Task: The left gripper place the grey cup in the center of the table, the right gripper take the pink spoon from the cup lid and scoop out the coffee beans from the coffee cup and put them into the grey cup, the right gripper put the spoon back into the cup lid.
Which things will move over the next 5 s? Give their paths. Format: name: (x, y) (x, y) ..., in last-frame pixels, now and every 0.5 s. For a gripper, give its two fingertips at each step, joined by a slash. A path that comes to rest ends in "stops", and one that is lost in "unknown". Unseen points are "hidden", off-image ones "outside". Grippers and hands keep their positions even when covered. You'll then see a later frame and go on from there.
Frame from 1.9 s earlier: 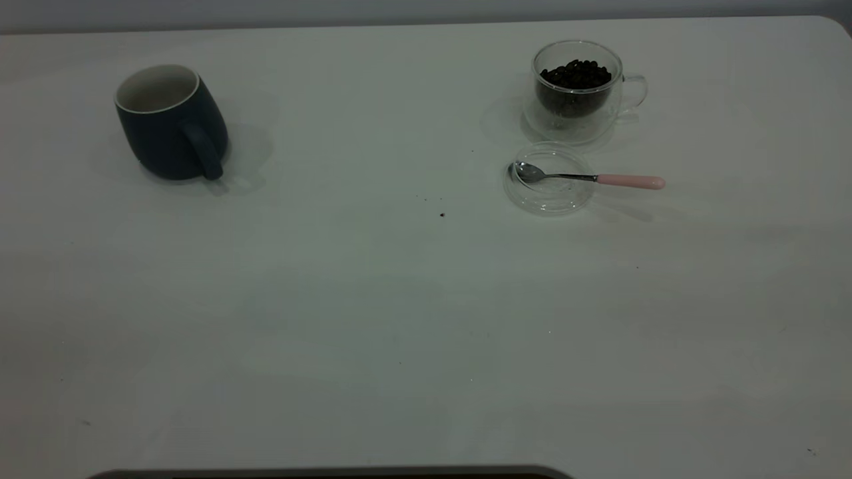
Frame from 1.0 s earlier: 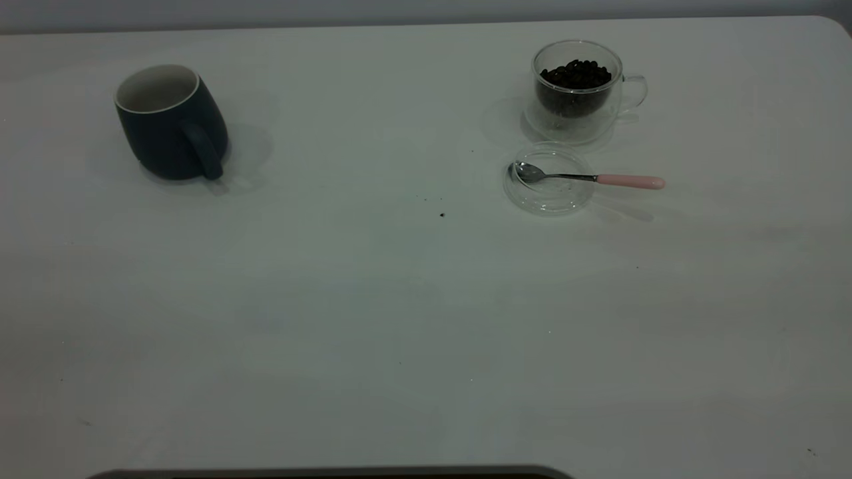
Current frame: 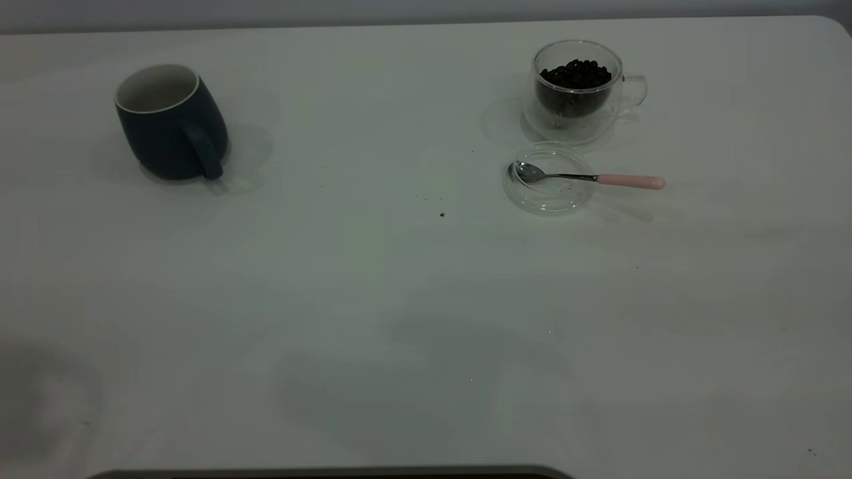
dark grey mug: (172, 122) (172, 122) (172, 122) (172, 122) (279, 121) (383, 122) stops
robot's left gripper: outside outside outside/(19, 78) (100, 98)/(104, 143) (210, 94)/(210, 141) (322, 98)/(323, 147) outside outside outside outside outside

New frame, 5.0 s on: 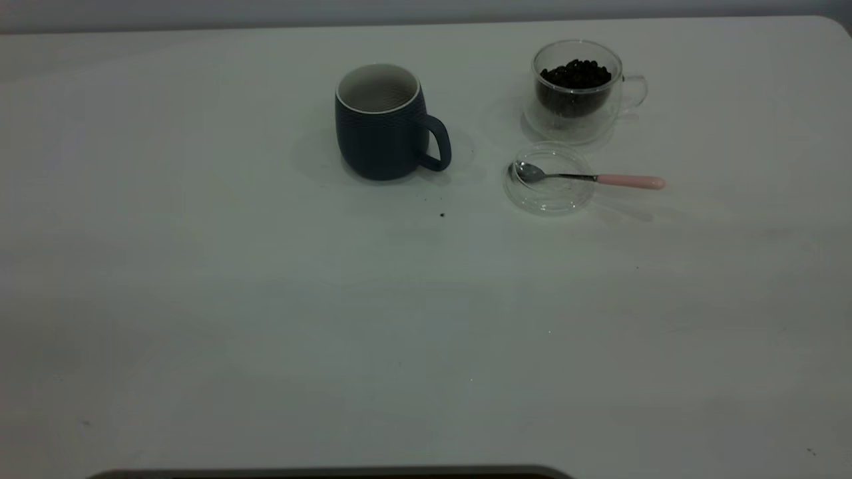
pink-handled spoon: (588, 177) (588, 177) (588, 177) (588, 177) (588, 177) (588, 177) (588, 177) (588, 177) (584, 175) (580, 170) (591, 150)
robot's right gripper: outside outside outside outside outside (725, 86)/(789, 134) (676, 130)/(715, 180) (653, 155)/(681, 202) (612, 153)/(634, 198) (604, 161)/(617, 188) (632, 165)/(636, 173)

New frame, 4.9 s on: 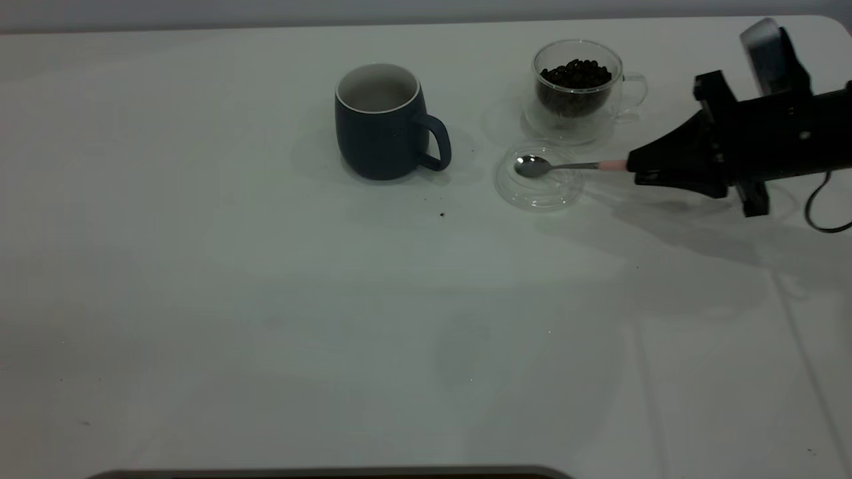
pink-handled spoon: (587, 166) (611, 67) (664, 29) (636, 55) (636, 65) (636, 74) (638, 71) (643, 60) (630, 47) (561, 39) (483, 42)
robot's right gripper: (625, 170)/(630, 177) (664, 72)/(668, 80) (712, 19)/(719, 23) (674, 46)/(682, 49) (659, 67)/(665, 71) (682, 70)/(687, 77) (677, 66)/(681, 74) (688, 69)/(691, 79) (691, 49)/(692, 59) (606, 39)/(608, 49) (504, 42)/(507, 52)

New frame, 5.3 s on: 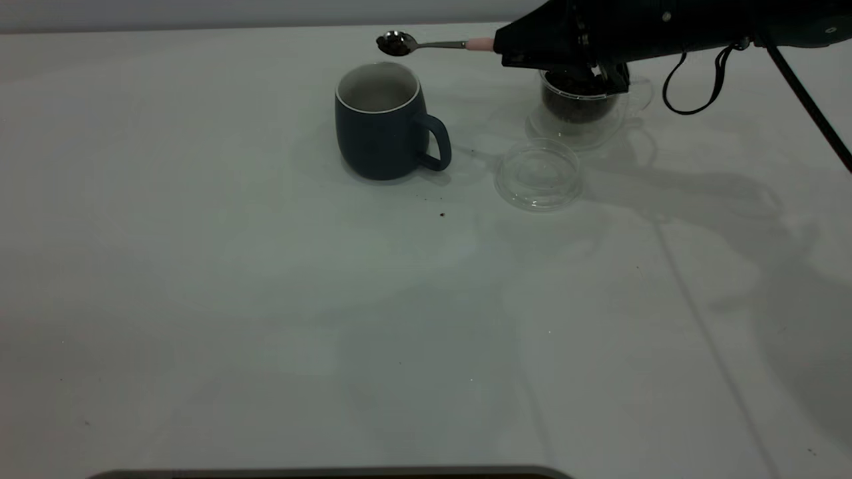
pink-handled spoon: (455, 44) (466, 37) (538, 23) (613, 125) (595, 163) (580, 161) (574, 167) (572, 174) stops
robot's right gripper: (495, 47)/(499, 54) (497, 54)/(501, 54) (597, 22)/(601, 29) (655, 138)/(659, 147) (632, 163)/(636, 172) (613, 163)/(616, 172) (602, 147)/(618, 183) (625, 163)/(659, 199) outside outside outside

